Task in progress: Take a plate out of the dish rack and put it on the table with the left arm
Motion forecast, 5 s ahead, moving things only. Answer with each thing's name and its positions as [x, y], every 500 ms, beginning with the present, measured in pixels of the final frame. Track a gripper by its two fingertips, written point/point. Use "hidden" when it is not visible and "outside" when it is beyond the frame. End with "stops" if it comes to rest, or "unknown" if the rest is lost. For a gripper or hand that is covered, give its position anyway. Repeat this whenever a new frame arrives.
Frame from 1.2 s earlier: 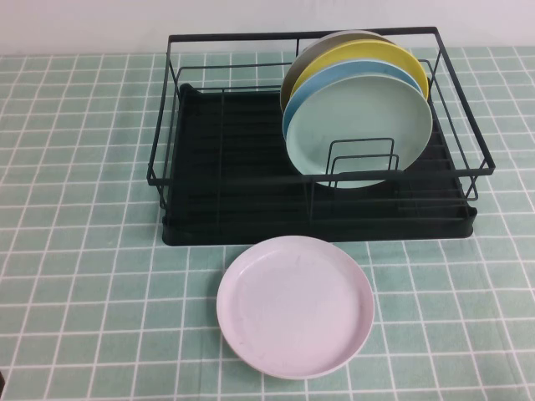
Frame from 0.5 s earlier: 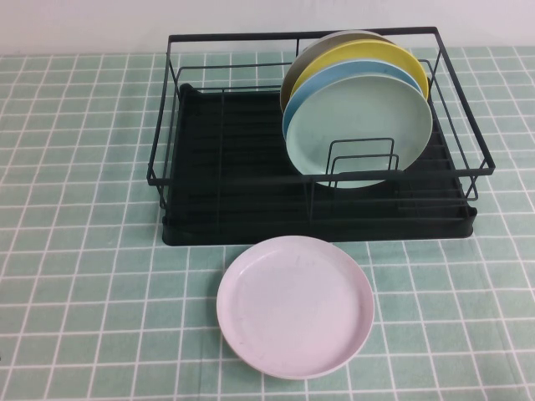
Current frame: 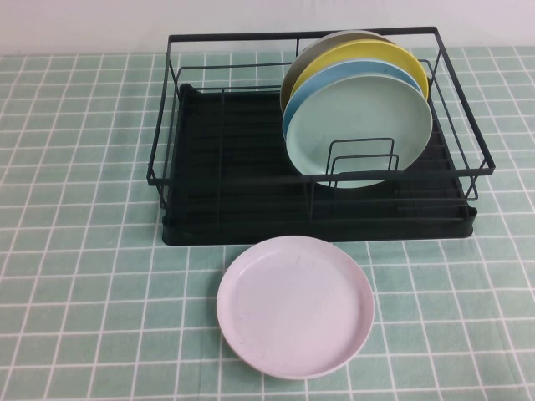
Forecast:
pale green plate: [359, 131] [359, 131] [359, 131] [359, 131] [359, 131] [359, 131] [359, 131] [359, 131] [360, 105] [355, 71] [326, 84]
robot's left gripper: outside [41, 274]/[41, 274] [226, 120]/[226, 120] [294, 78]/[294, 78] [303, 78]/[303, 78] [317, 90]/[325, 112] [323, 71]/[337, 101] [328, 83]/[340, 109] [332, 90]/[334, 96] outside [262, 13]/[266, 14]

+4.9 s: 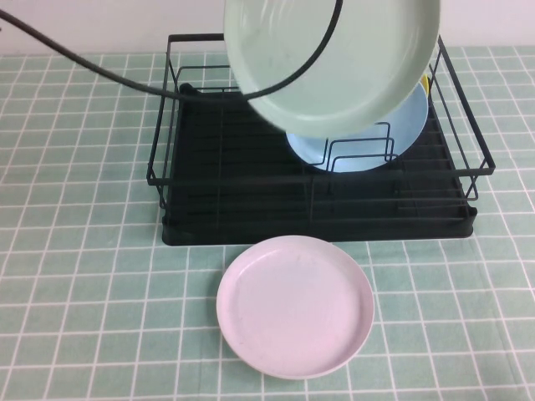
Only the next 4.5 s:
pale green plate: [332, 42] [300, 251] [299, 290] [299, 290] [299, 299] [298, 305] stops
robot's left gripper: outside [238, 209]/[242, 211] [244, 254]/[247, 255] [246, 259]/[253, 263] [215, 218]/[232, 230] [83, 214]/[84, 215] [32, 308]/[32, 308] [1, 355]/[1, 355] outside outside

